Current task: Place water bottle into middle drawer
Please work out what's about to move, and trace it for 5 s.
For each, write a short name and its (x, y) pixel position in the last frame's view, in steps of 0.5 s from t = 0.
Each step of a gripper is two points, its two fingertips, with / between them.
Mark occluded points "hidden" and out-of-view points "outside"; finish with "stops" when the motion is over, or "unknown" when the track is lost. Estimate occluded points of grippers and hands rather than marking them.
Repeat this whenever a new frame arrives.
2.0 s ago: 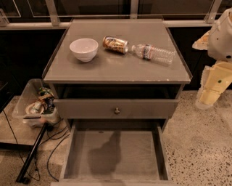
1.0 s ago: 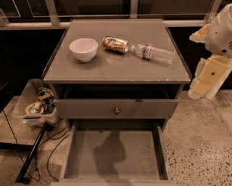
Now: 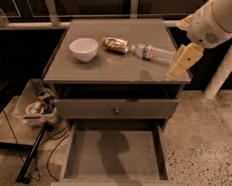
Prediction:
robot gripper with yellow fingers: (170, 76)/(176, 25) (159, 73)/(167, 28) (152, 69)/(162, 30) (152, 65)/(163, 30) (152, 66)/(162, 32) (151, 67)/(161, 35) (150, 69)/(160, 39) (150, 66)/(157, 44) (151, 61)/(154, 48) (151, 60)/(154, 47) (153, 60)/(156, 47)

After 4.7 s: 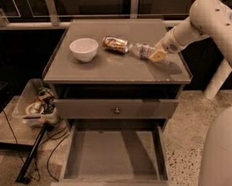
clear plastic water bottle: (151, 53) (154, 54) (158, 55) (161, 55) (168, 57) (170, 73) (169, 84) (165, 93) (150, 106) (144, 119) (140, 125)
robot gripper with yellow fingers: (150, 60)/(154, 47) (154, 61)/(158, 48) (158, 62)/(161, 48) (161, 62)/(165, 47) (167, 66)/(172, 49) (168, 82)/(174, 65) (167, 93)/(173, 78) (162, 102)/(168, 88) (150, 114)/(155, 101) (143, 125)/(148, 113) (139, 133)/(144, 120)

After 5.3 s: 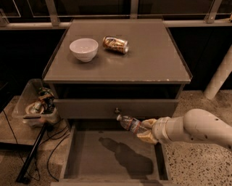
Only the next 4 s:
clear plastic water bottle: (138, 127) (135, 129) (129, 138) (123, 147) (123, 149) (123, 150) (123, 150) (122, 154) (120, 157)
robot gripper with yellow fingers: (138, 136)/(142, 123) (135, 138)/(139, 124) (129, 146)/(133, 132) (124, 154)/(127, 141) (124, 156)/(126, 143) (123, 157)/(126, 145) (123, 157)/(126, 145) (123, 161)/(125, 146) (122, 165)/(124, 147)

